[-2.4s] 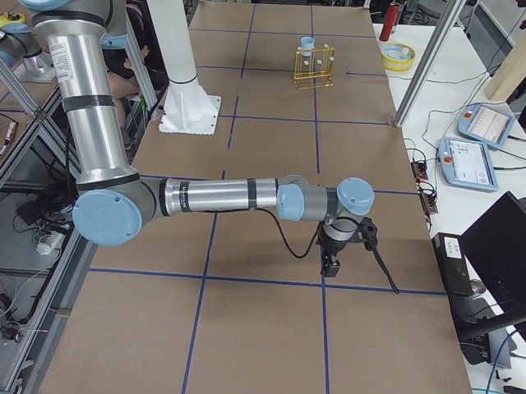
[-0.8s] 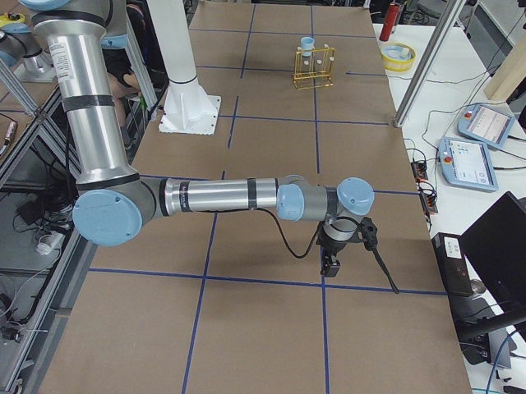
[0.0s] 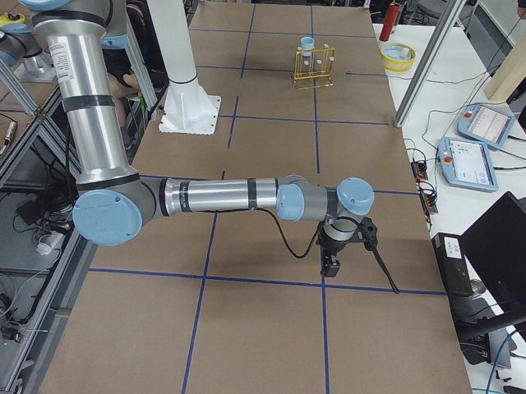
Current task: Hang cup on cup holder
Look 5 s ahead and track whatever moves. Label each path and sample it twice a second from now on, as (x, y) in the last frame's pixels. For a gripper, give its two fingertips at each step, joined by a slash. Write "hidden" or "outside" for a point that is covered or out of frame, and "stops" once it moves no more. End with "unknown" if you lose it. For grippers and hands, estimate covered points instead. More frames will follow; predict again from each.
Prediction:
robot's left gripper: outside outside outside outside/(314, 7) (313, 9)/(312, 17) (306, 17)/(306, 24) (304, 18)/(304, 26) (302, 24)/(302, 31) (298, 31)/(299, 38) (299, 38)/(300, 46) (300, 42)/(301, 50)

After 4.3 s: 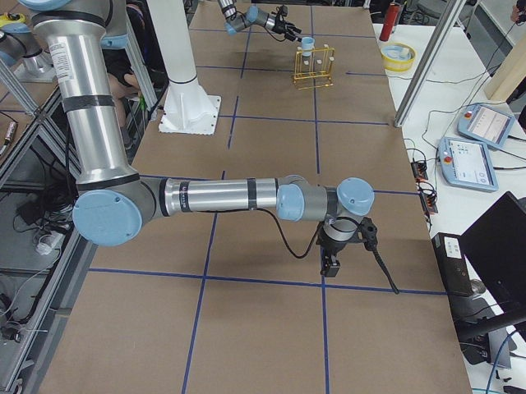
light blue cup: (307, 46) (307, 46) (307, 46) (307, 46) (307, 46) (308, 45) (309, 44) (310, 43) (311, 42) (312, 40) (312, 34)
robot's left gripper: (299, 36)/(299, 43) (300, 41)/(301, 49) (301, 44)/(301, 52) (301, 46)/(301, 54) (302, 46)/(303, 55) (305, 48)/(306, 56) (307, 49)/(309, 57) (308, 50)/(309, 58) (308, 52)/(309, 59) (310, 51)/(311, 57) (312, 44)/(312, 49)

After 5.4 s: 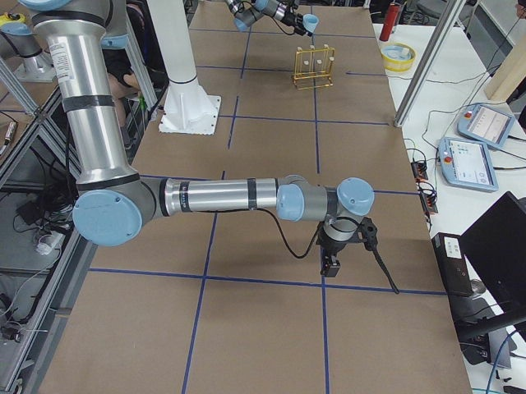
light blue cup: (310, 23) (308, 19) (306, 16) (303, 13) (300, 11) (298, 9) (296, 18) (296, 26) (296, 33) (296, 39) (296, 44)
robot's left gripper: (310, 32)/(309, 39) (310, 24)/(308, 33) (309, 17)/(306, 30) (309, 6)/(306, 19) (306, 3)/(303, 13) (303, 1)/(301, 7) (300, 12)/(298, 15) (300, 24)/(299, 25) (301, 31)/(300, 33) (300, 36)/(299, 36) (300, 41)/(299, 41)

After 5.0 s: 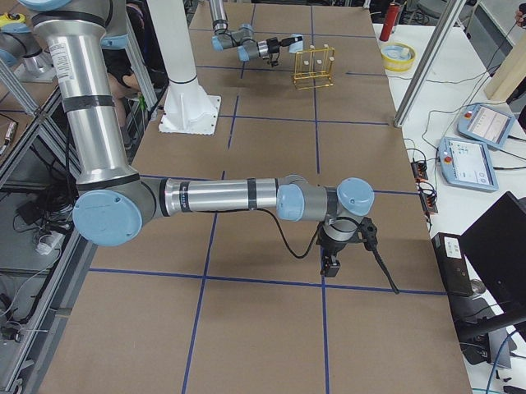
light blue cup: (296, 44) (295, 47) (295, 50) (296, 52) stops
robot's left gripper: (300, 41)/(299, 42) (300, 45)/(299, 46) (299, 47)/(298, 47) (298, 47)/(297, 47) (298, 36)/(297, 38) (296, 20)/(295, 30) (297, 15)/(296, 32) (296, 22)/(294, 39) (299, 26)/(294, 39) (302, 29)/(297, 38) (304, 29)/(298, 37)

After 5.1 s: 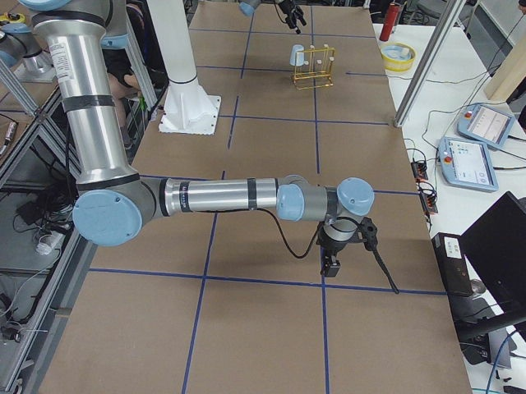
robot's left gripper: (303, 29)/(297, 37) (303, 23)/(297, 32) (305, 7)/(301, 15) outside/(298, 5) outside/(291, 6) outside/(293, 5) stops

